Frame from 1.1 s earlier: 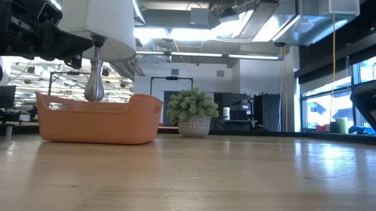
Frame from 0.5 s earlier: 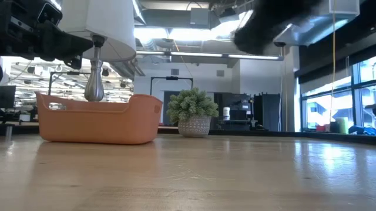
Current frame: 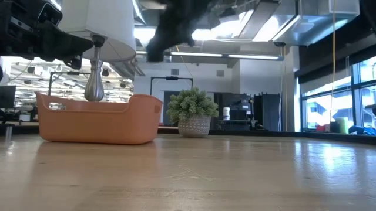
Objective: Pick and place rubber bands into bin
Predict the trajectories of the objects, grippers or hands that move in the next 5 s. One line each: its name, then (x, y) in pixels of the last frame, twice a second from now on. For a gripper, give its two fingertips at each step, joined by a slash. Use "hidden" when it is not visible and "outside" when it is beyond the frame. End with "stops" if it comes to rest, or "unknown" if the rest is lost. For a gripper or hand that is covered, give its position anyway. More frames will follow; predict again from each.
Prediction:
robot's right gripper: (150, 48)/(150, 48) (133, 107)/(133, 107) (134, 123)/(136, 122) (129, 99)/(138, 100) (128, 85)/(135, 87) (136, 84)/(136, 84) (162, 78)/(162, 78) (181, 86)/(181, 86) (248, 86)/(248, 86) (279, 79)/(279, 79) (288, 61)/(288, 61)

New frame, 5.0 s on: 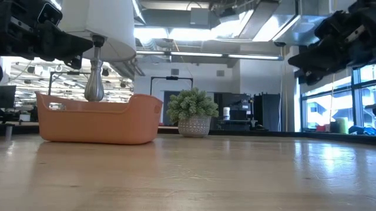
robot's right gripper: (288, 61)/(288, 61) (298, 47)/(298, 47) (303, 49)/(303, 49) stops

